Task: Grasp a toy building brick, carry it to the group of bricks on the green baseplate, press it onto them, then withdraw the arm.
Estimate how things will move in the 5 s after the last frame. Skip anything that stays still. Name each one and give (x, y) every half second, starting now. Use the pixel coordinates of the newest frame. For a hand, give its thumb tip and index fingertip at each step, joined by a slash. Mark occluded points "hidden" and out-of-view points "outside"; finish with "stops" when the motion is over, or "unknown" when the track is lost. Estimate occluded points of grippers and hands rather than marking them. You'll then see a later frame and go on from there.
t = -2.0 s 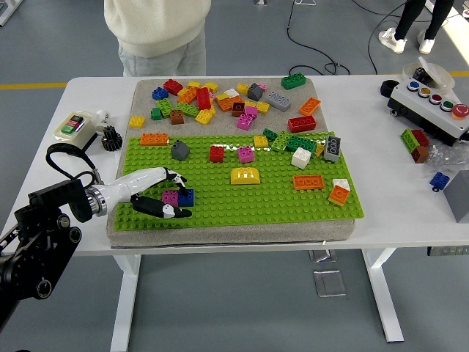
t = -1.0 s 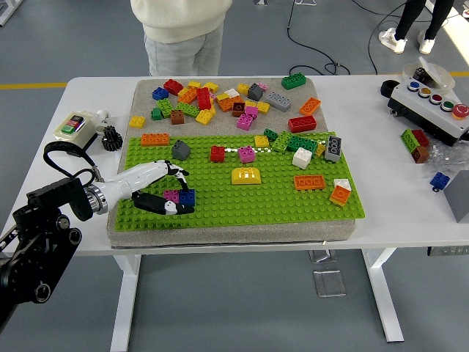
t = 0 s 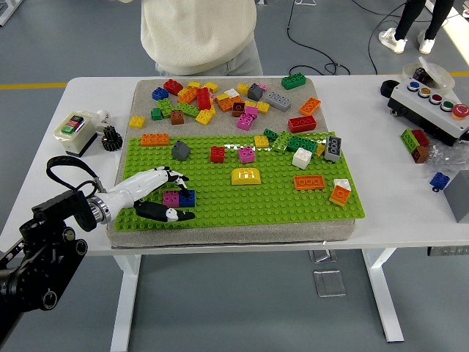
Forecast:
yellow curved brick: (245, 176) (245, 176) (245, 176) (245, 176) (245, 176) (245, 176) (245, 175) (220, 173) (196, 172) stops
long red brick: (173, 87) (173, 87) (173, 87) (173, 87) (185, 107) (202, 139) (202, 139) (202, 139) (203, 138) (207, 128) (214, 120)
white and black robot hand: (194, 216)/(188, 197) (193, 212)/(188, 191) (207, 209)/(208, 180) (220, 198)/(229, 156) (227, 181)/(239, 142) (221, 166)/(233, 144) (215, 166)/(227, 138) (212, 169)/(224, 132) (208, 169)/(219, 129) (203, 171)/(213, 134) (201, 169)/(211, 145)
human hand with bead bracelet on the left: outside outside outside outside (197, 84)/(191, 93) (249, 147)/(247, 167) (243, 159)/(245, 179) (220, 158)/(218, 172) (209, 144)/(203, 157) (222, 118)/(216, 133) (213, 105)/(211, 119)
human hand with black watch on the right: outside outside outside outside (302, 56)/(318, 59) (311, 77)/(345, 79) stops

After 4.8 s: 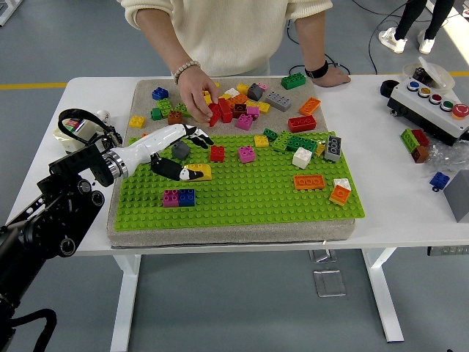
small red brick: (217, 154) (217, 154) (217, 154) (217, 154) (217, 153) (219, 150) (225, 146) stops
long red brick: (213, 114) (215, 128) stops
white and black robot hand: (202, 175)/(213, 144) (200, 161)/(208, 146) (200, 173)/(213, 138) (201, 174)/(213, 136) (201, 169)/(213, 132) (201, 165)/(212, 130) (200, 162)/(210, 131) (198, 156)/(207, 137) (196, 156)/(205, 145) (195, 183)/(210, 147) (198, 183)/(213, 148)
human hand with bead bracelet on the left: (216, 101)/(211, 116) (209, 111)/(212, 124) (214, 116)/(211, 130) (217, 119)/(215, 135) (223, 136)/(221, 152) (224, 137)/(223, 150) (226, 131)/(227, 145) (220, 102)/(221, 115) (181, 62)/(175, 71) (224, 22)/(209, 28) (176, 69)/(156, 76)

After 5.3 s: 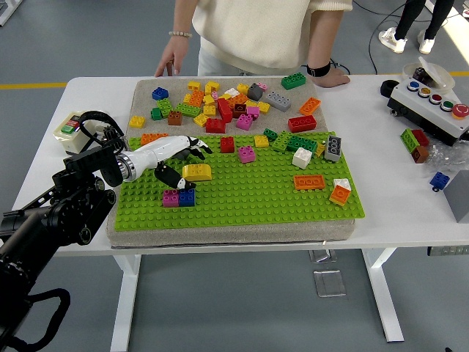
yellow curved brick: (196, 172) (196, 172) (196, 174) (196, 173) (196, 168) (195, 158) (187, 168) (179, 176) (177, 184) (177, 189) (177, 191)
white and black robot hand: (195, 186)/(211, 153) (194, 183)/(206, 161) (196, 183)/(207, 164) (197, 180)/(204, 166) (197, 175)/(204, 161) (195, 165)/(201, 152) (187, 175)/(193, 162) (179, 184)/(186, 171) (177, 191)/(183, 178) (177, 197)/(183, 184) (177, 198)/(184, 186)
human hand with bead bracelet on the left: (177, 73)/(156, 76) (181, 75)/(157, 76) (181, 75)/(157, 76) (181, 75)/(157, 76) (180, 74)/(157, 76) (189, 76)/(157, 76) stops

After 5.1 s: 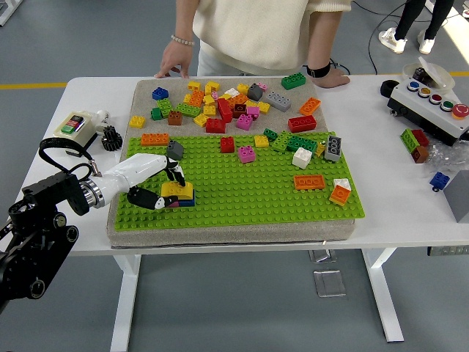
white and black robot hand: (177, 198)/(184, 186) (178, 201)/(185, 188) (178, 200)/(185, 187) (178, 201)/(186, 185) (177, 201)/(186, 184) (178, 199)/(188, 182) (180, 199)/(191, 177) (181, 203)/(183, 182) (181, 206)/(178, 186) (183, 209)/(179, 189) (185, 209)/(181, 191)

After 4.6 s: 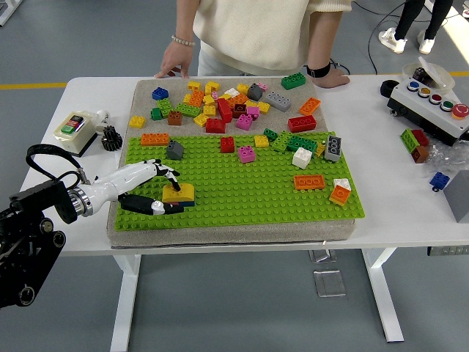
white and black robot hand: (183, 209)/(180, 190) (185, 209)/(181, 191) (186, 209)/(182, 191) (180, 209)/(177, 189) (181, 208)/(178, 186) (181, 187)/(179, 163) (178, 156)/(178, 122) (170, 140)/(172, 102) (160, 139)/(163, 103) (137, 117)/(145, 91) (125, 92)/(137, 67)
human hand with bead bracelet on the left: (185, 77)/(156, 77) (185, 77)/(156, 77) (186, 77)/(157, 77) (180, 75)/(155, 76) (145, 60)/(138, 62) (97, 34)/(91, 31) outside outside outside outside outside
human hand with black watch on the right: (311, 78)/(346, 80) (311, 78)/(346, 80) (311, 78)/(346, 80) (312, 77)/(346, 79) (292, 71)/(317, 73) (196, 64)/(205, 67) outside outside outside outside outside

